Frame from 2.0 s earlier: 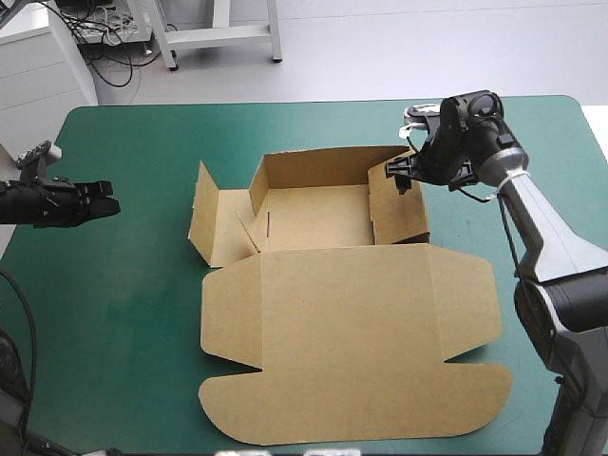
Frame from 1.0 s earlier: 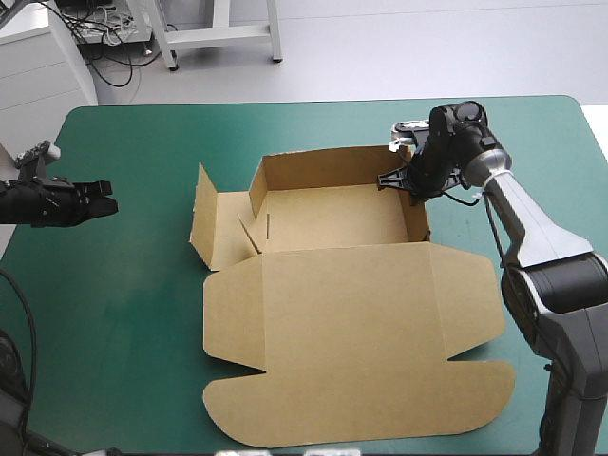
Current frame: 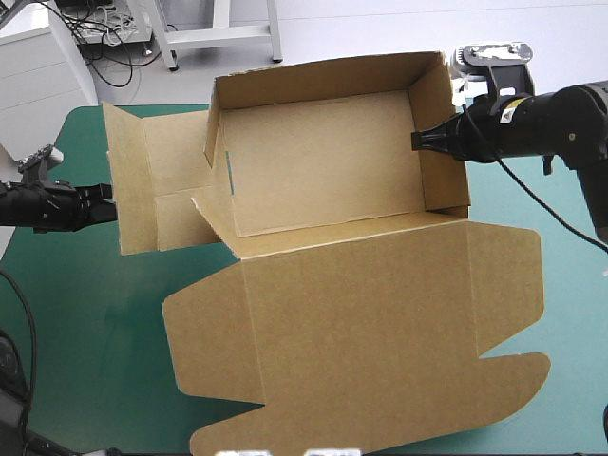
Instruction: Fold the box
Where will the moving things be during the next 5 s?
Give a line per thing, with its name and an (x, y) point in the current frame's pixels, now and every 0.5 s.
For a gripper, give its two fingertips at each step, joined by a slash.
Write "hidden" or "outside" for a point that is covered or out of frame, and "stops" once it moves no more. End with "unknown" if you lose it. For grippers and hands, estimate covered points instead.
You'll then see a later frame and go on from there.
brown cardboard box: (331, 256) (328, 257) (344, 260) (372, 253) (375, 256) (368, 258) (346, 270) (339, 270) (344, 264) (332, 262) (336, 277)
left gripper: (118, 191)/(123, 211) (136, 196)/(139, 208) (185, 194)/(185, 201) (234, 180)/(234, 187) (256, 175)/(250, 184) (268, 181)/(256, 189) (269, 187)/(241, 195) (257, 188)/(233, 193) (243, 184)/(233, 185) (231, 180)/(224, 180) (253, 186)/(245, 186)
right gripper: (431, 149)/(441, 148) (429, 151)/(438, 150) (427, 151)/(436, 150) (441, 151)/(450, 150) (441, 153)/(450, 152) (437, 155)/(447, 154) (418, 167)/(426, 166) (414, 168)/(423, 167) (420, 165)/(428, 164) (413, 167)/(422, 166) (411, 178)/(419, 177)

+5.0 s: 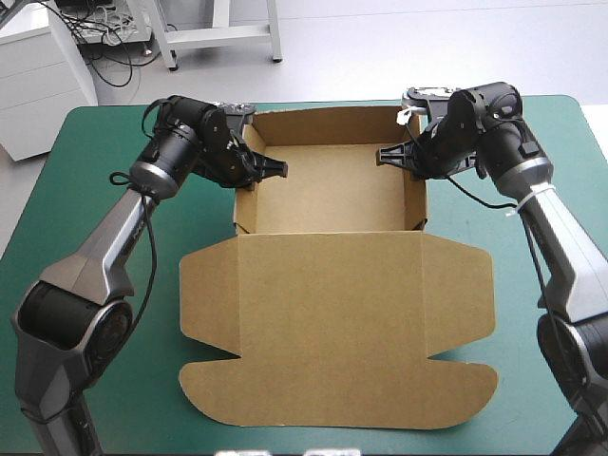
brown cardboard box: (336, 277) (339, 297) (336, 301) (334, 298) (334, 298) (334, 298) (335, 298) (337, 297) (383, 263) (507, 234) (532, 257)
left gripper: (253, 186)/(245, 186) (262, 205)/(255, 205) (267, 192)/(253, 192) (248, 144)/(217, 147) (199, 167)/(176, 180) (160, 223)/(142, 242) (142, 316)/(123, 331) (142, 340)/(133, 349) (143, 346)/(138, 351) stops
right gripper: (411, 178)/(419, 177) (407, 197)/(415, 196) (401, 192)/(418, 191) (399, 158)/(445, 159) (401, 171)/(448, 172) (398, 187)/(446, 187) (390, 206)/(433, 206) (399, 215)/(417, 214) (446, 180)/(453, 179) (603, 163)/(606, 163) (606, 195)/(606, 197)

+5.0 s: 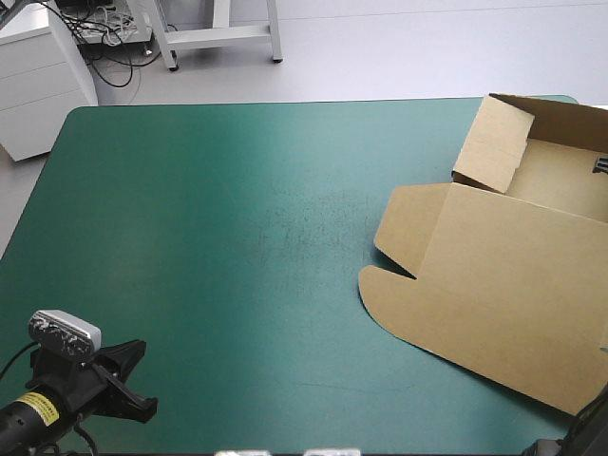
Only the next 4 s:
left gripper: (145, 344)/(141, 349) (145, 344)/(141, 349) (146, 344)/(141, 348) (148, 339)/(143, 343) (146, 331)/(140, 328) (131, 351)/(124, 347) (135, 354)/(128, 350) stops
right gripper: (606, 195)/(606, 196) (606, 202)/(606, 208) (586, 155)/(591, 163) (488, 209)/(505, 217) (485, 292)/(495, 289) (516, 328)/(524, 324) (515, 336)/(524, 333) stops

